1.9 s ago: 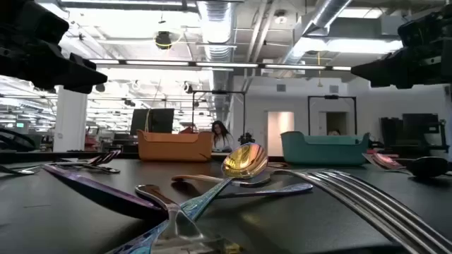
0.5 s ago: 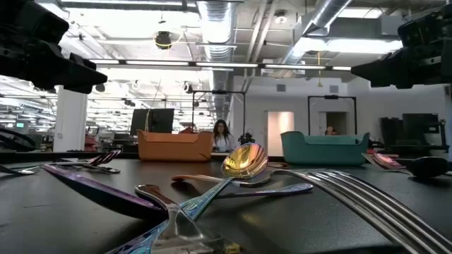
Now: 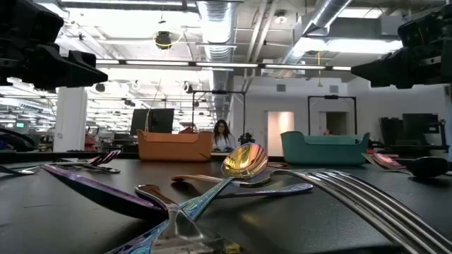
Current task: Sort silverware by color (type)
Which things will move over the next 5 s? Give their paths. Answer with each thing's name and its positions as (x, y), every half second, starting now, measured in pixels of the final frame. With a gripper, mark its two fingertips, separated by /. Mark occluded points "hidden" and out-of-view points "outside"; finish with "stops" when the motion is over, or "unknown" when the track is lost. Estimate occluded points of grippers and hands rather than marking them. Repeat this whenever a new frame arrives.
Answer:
iridescent spoon: (401, 166) (401, 166) (401, 166) (401, 166) (401, 166) (401, 166) (404, 167) (398, 144) (370, 116) (333, 95) hidden
robot's left gripper: (105, 80)/(99, 80) (115, 62)/(111, 61) (122, 39)/(120, 36) (135, 57)/(135, 54) (150, 71)/(152, 68) (170, 93)/(174, 91) (172, 102)/(176, 101) (171, 103)/(175, 102) (171, 103)/(175, 102) (169, 107)/(173, 107) (168, 109)/(173, 105)
robot's right gripper: (354, 73)/(353, 73) (354, 46)/(353, 47) (353, 98)/(353, 100) (369, 140)/(373, 143) (363, 120)/(372, 126) (379, 147)/(390, 152) (378, 160)/(388, 162) (377, 158)/(378, 159) (328, 91)/(328, 91) (299, 83)/(299, 82) (299, 116)/(298, 111)

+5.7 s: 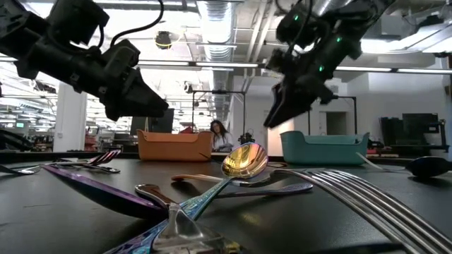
fork with reddish-brown handle: (269, 165) (269, 165) (274, 165) (274, 155) (229, 120) (184, 85) (183, 102) hidden hidden hidden hidden
robot's left gripper: (163, 114)/(167, 108) (157, 117)/(160, 111) (153, 115)/(158, 115) (155, 119)/(161, 118) (158, 111)/(163, 109) (153, 113)/(158, 113) (146, 122)/(152, 121) (145, 123)/(151, 122) (139, 129)/(145, 128) (135, 127)/(141, 122) (157, 93)/(160, 82)
robot's right gripper: (268, 130)/(265, 128) (258, 161)/(256, 158) (268, 169)/(267, 168) (255, 154)/(255, 154) (218, 107)/(218, 107) (182, 82)/(182, 82) (181, 100)/(181, 100) (187, 106)/(190, 106) (183, 93)/(188, 95) (211, 103)/(214, 107) (225, 96)/(225, 103)

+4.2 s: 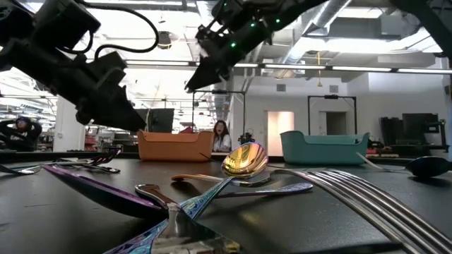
robot's left gripper: (138, 129)/(144, 126) (141, 118)/(147, 112) (143, 106)/(148, 96) (101, 134)/(108, 131) (61, 172)/(72, 173) (120, 149)/(125, 148) (199, 136)/(208, 132) (197, 156)/(208, 151) (204, 164)/(213, 159) (205, 161)/(214, 157) (213, 166)/(213, 166)
robot's right gripper: (189, 87)/(192, 89) (224, 96)/(226, 101) (224, 103)/(222, 108) (249, 105)/(248, 110) (255, 109)/(254, 116) (255, 105)/(253, 113) (258, 111)/(257, 120) (264, 125)/(263, 132) (265, 126)/(264, 134) (269, 128)/(267, 136) (271, 133)/(269, 141)

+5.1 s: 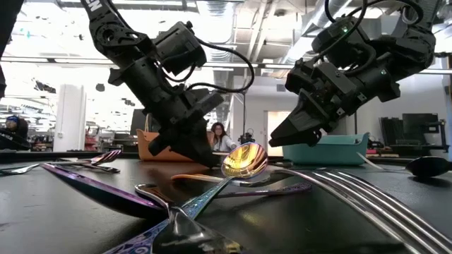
fork with dark brown handle: (236, 164) (182, 127) hidden hidden hidden hidden hidden hidden hidden hidden hidden
robot's left gripper: (211, 166)/(211, 166) (128, 117)/(128, 117) outside outside outside outside outside (4, 55)/outside (99, 38)/(96, 22) (139, 90)/(147, 78) (133, 107)/(146, 100)
robot's right gripper: (273, 137)/(272, 144) (269, 132)/(269, 140) (259, 119)/(258, 127) (245, 100)/(245, 109) (236, 87)/(236, 97) (237, 88)/(237, 98) (237, 88)/(237, 98) (236, 86)/(236, 96) (240, 82)/(241, 93) (262, 107)/(266, 112) (289, 111)/(293, 113)

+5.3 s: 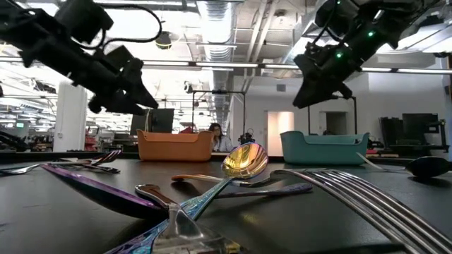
robot's left gripper: (146, 113)/(157, 107) (155, 104)/(164, 102) (157, 86)/(167, 84) (161, 89)/(170, 83) (160, 88)/(166, 75) (145, 97)/(155, 87) (169, 70)/(180, 64) (172, 57)/(182, 49) (163, 75)/(174, 64) (133, 91)/(144, 82) (132, 94)/(135, 84)
robot's right gripper: (292, 104)/(298, 107) (282, 114)/(289, 116) (297, 85)/(304, 88) (293, 87)/(300, 92) (295, 72)/(301, 78) (317, 110)/(323, 112) (294, 87)/(299, 86) (310, 93)/(315, 97) (304, 106)/(310, 109) (297, 113)/(307, 118) (338, 127)/(352, 130)

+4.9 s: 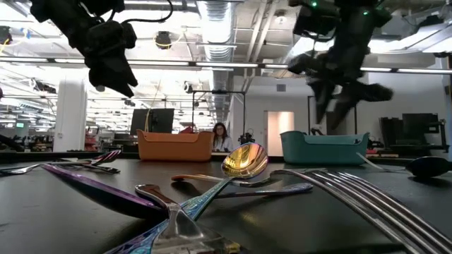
robot's left gripper: (132, 95)/(136, 85) (134, 92)/(136, 82) (136, 90)/(142, 79) (142, 85)/(148, 74) (146, 82)/(152, 71) (144, 83)/(150, 70) (139, 88)/(144, 76) stops
robot's right gripper: (317, 125)/(331, 130) (369, 116)/(378, 119) (398, 144)/(416, 145) (278, 117)/(291, 128) (258, 120)/(270, 131) (224, 148)/(240, 156) (224, 149)/(241, 156) (228, 152)/(244, 158) (219, 157)/(235, 165) (216, 156)/(229, 163) (211, 165)/(225, 172)

